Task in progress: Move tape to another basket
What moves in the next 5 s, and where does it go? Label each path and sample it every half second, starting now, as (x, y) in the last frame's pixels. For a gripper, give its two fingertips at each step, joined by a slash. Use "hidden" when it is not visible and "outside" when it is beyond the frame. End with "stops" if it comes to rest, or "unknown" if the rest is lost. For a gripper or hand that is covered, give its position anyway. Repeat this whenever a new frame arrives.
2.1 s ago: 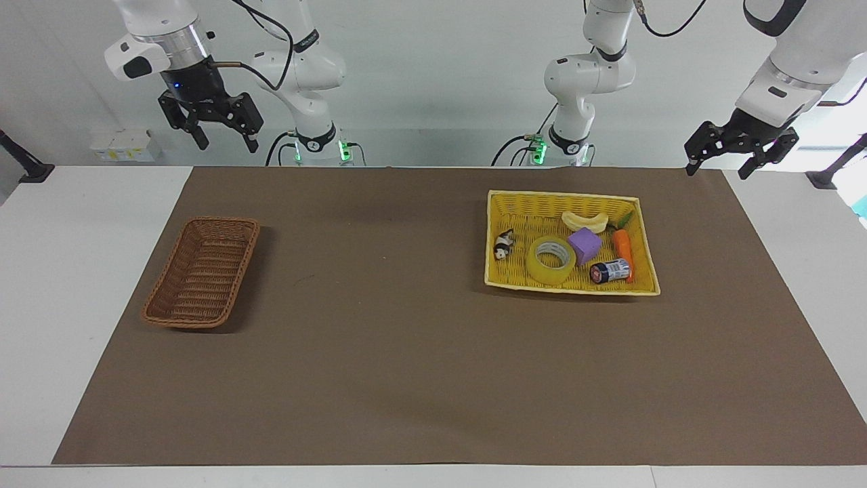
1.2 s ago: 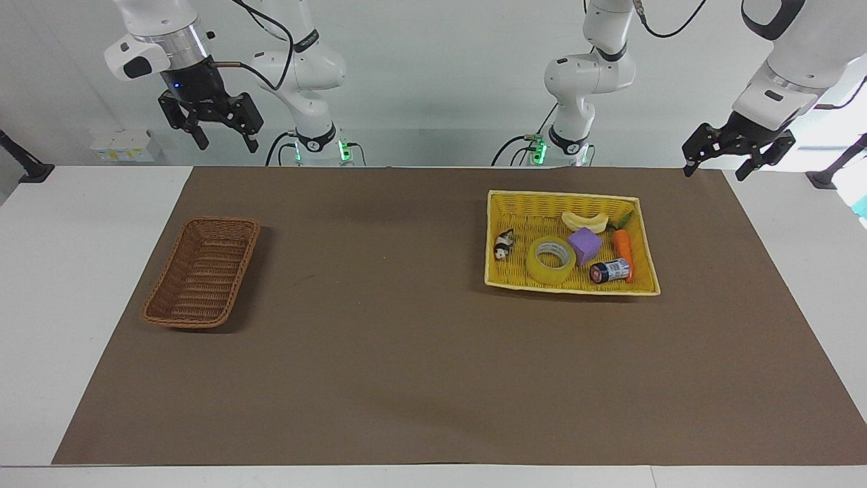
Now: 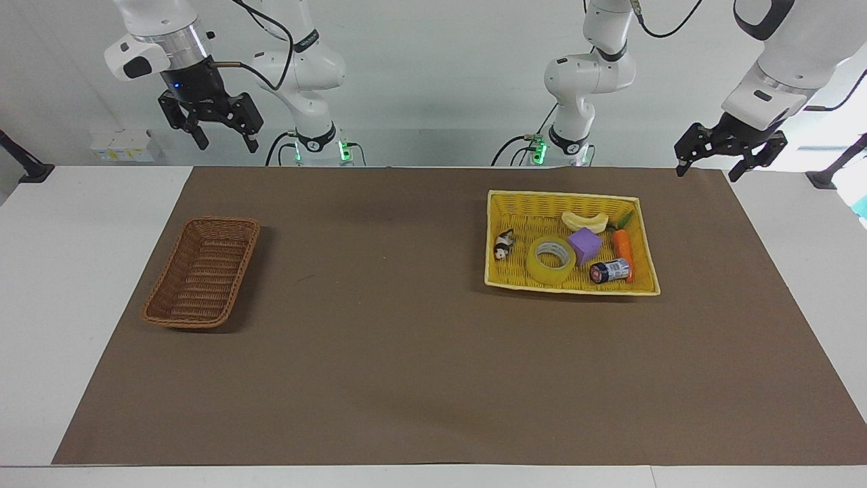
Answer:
yellow tape roll: (550, 260) (550, 260) (550, 260) (550, 260) (550, 260) (550, 260) (549, 260) (540, 255) (542, 243) (550, 228) (518, 215)
robot's left gripper: (683, 173)/(732, 177) (652, 177)/(698, 182) (614, 203)/(657, 211) (582, 221)/(622, 230) (559, 251)/(595, 261) (556, 259)/(585, 267) (556, 262)/(578, 268) (550, 260)/(558, 262) (555, 252)/(563, 254) (568, 233)/(577, 235) (532, 221)/(541, 223)

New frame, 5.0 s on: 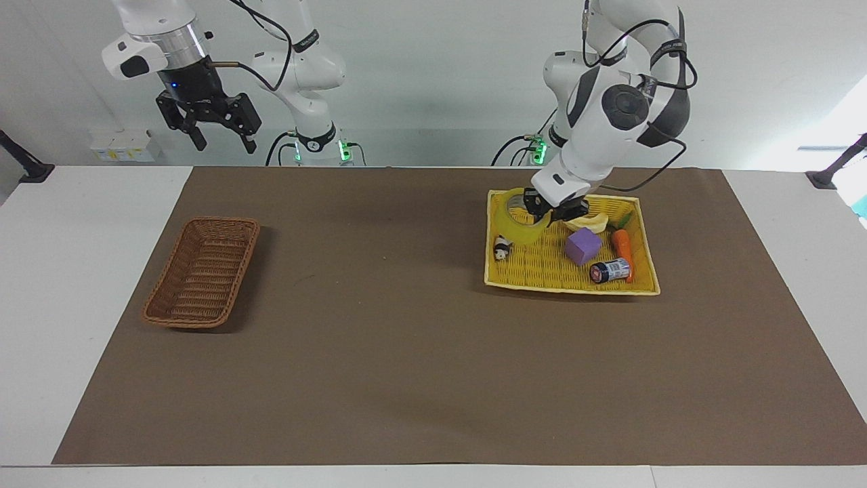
yellow tape roll: (522, 217) (462, 194) (408, 168) (373, 161) (358, 167) (348, 169) (338, 167) (314, 166) (271, 169) (223, 199) (205, 250)
robot's left gripper: (536, 223)/(545, 224) (477, 197)/(487, 198) (415, 167)/(424, 167) (386, 167)/(394, 167) (368, 172)/(376, 172) (358, 172)/(364, 171) (348, 166)/(361, 165) (341, 153)/(363, 149) (347, 157)/(362, 145) (408, 199)/(427, 185) (461, 216)/(490, 210)
robot's right gripper: (204, 147)/(251, 150) (198, 159)/(247, 163) (229, 165)/(277, 161) (300, 165)/(339, 146) (315, 176)/(350, 153) (325, 174)/(349, 157) (328, 172)/(338, 165) (308, 172)/(308, 172) (271, 175)/(272, 174) (214, 207)/(214, 207) (199, 252)/(200, 252)

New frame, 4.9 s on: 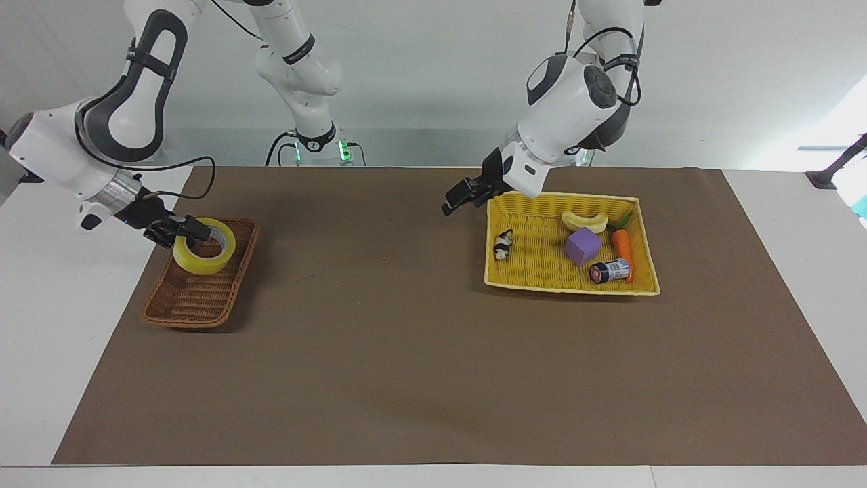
yellow tape roll: (205, 247) (205, 260) (207, 264) (206, 267) stops
robot's left gripper: (448, 212)/(475, 206) (510, 220)/(545, 216) (564, 220)/(604, 221) (612, 221)/(656, 224) (653, 199)/(698, 202) (652, 189)/(698, 193) (657, 176)/(701, 178) (663, 162)/(708, 160) stops
robot's right gripper: (201, 249)/(201, 249) (203, 261)/(203, 261) (204, 264)/(208, 264) (192, 264)/(214, 260) (163, 264)/(189, 257) (137, 263)/(177, 253) (173, 232)/(219, 232) (204, 196)/(250, 199) (191, 169)/(239, 173) (196, 166)/(244, 170) (201, 163)/(248, 167)

